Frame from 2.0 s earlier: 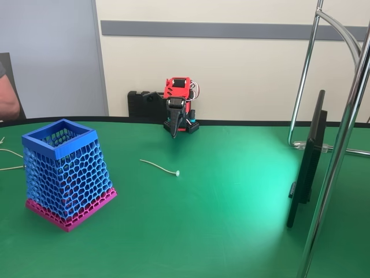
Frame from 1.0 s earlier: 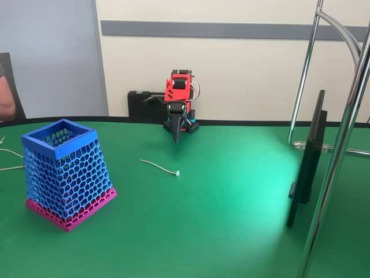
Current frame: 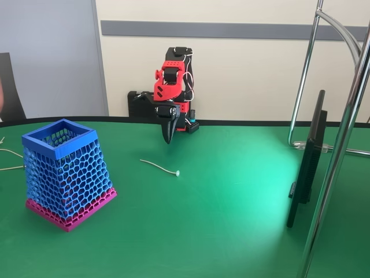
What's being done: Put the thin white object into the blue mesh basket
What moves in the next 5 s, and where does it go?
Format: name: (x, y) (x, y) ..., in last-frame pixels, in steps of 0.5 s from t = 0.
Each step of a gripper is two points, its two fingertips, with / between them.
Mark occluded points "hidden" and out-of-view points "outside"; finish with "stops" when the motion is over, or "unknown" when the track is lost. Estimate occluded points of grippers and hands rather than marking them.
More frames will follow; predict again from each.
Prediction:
thin white wick with metal tab: (161, 167) (161, 167) (161, 167) (161, 167) (161, 167) (161, 167) (161, 167) (161, 167) (159, 161) (158, 155) (144, 133)
gripper: (168, 144)/(168, 144) (166, 148)/(166, 148) (172, 157)/(168, 159) (175, 164)/(169, 167) (175, 169)/(170, 172) (176, 172)/(172, 176) (175, 173)/(173, 175) (175, 174)/(173, 175) (175, 173)/(175, 174) (175, 166)/(175, 166) (164, 139)/(164, 139)

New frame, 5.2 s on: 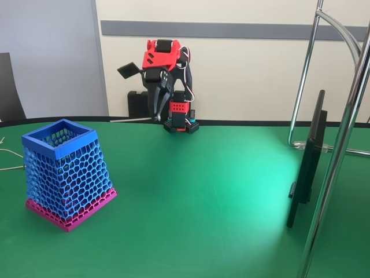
thin white wick with metal tab: (136, 120) (110, 103) (86, 105) (79, 116) (75, 120) hidden hidden hidden hidden hidden hidden
gripper: (155, 123)/(155, 122) (126, 100)/(125, 99) (102, 104)/(102, 103) (88, 112)/(87, 111) (72, 114)/(67, 110) (56, 87)/(40, 74) (84, 74)/(73, 64) (143, 83)/(140, 78) (167, 105)/(166, 102) (173, 134)/(173, 133) (175, 140)/(175, 140)

